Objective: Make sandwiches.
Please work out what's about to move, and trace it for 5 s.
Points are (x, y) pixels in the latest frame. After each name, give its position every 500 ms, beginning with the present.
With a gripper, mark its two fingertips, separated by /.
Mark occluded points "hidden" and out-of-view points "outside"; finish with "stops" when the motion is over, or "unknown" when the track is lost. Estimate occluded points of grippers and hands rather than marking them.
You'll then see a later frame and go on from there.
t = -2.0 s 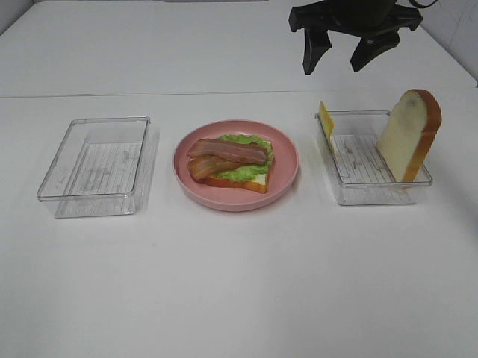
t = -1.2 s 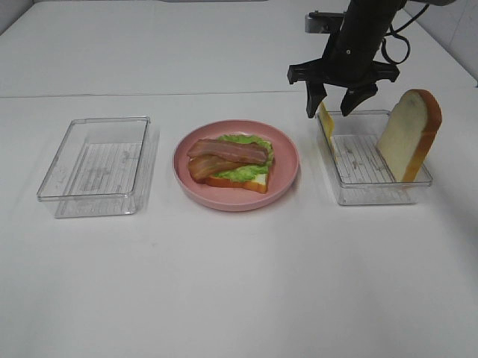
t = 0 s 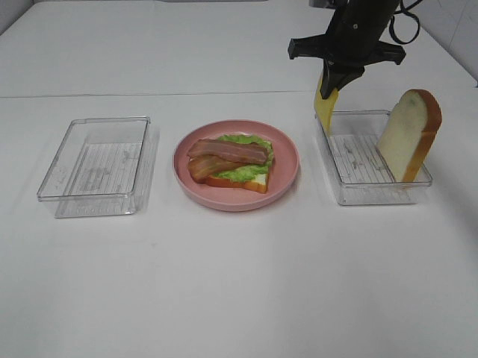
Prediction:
yellow cheese slice: (326, 100) (254, 94) (198, 128) (217, 150) (221, 157) stops
white bread slice: (409, 135) (409, 135) (409, 135) (409, 135) (409, 135) (409, 135) (409, 135) (409, 135) (409, 135) (404, 118) (365, 89)
black robot gripper: (324, 98)/(334, 92) (254, 88)/(265, 82) (199, 122)/(210, 117) (222, 141)/(238, 138) (234, 127)/(272, 125) (307, 81)/(356, 76) (373, 58)/(426, 56) (401, 79)/(455, 79) (407, 112)/(446, 107) (405, 105)/(431, 94) (369, 73)/(398, 64)

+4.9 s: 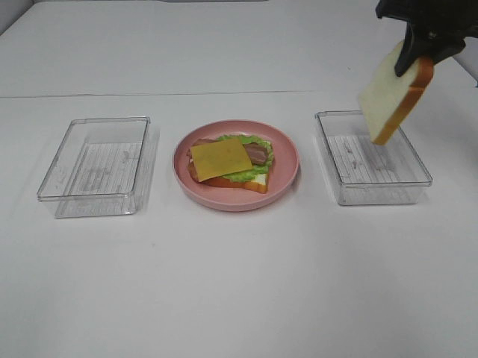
white bread slice: (395, 92) (285, 84) (232, 112) (215, 131) (219, 142) (226, 151) stops
black robot gripper: (398, 75)/(427, 66) (292, 68)/(322, 64) (243, 97)/(267, 102) (227, 117)/(251, 125) (234, 123)/(268, 137) (243, 127)/(287, 148) outside outside outside outside outside

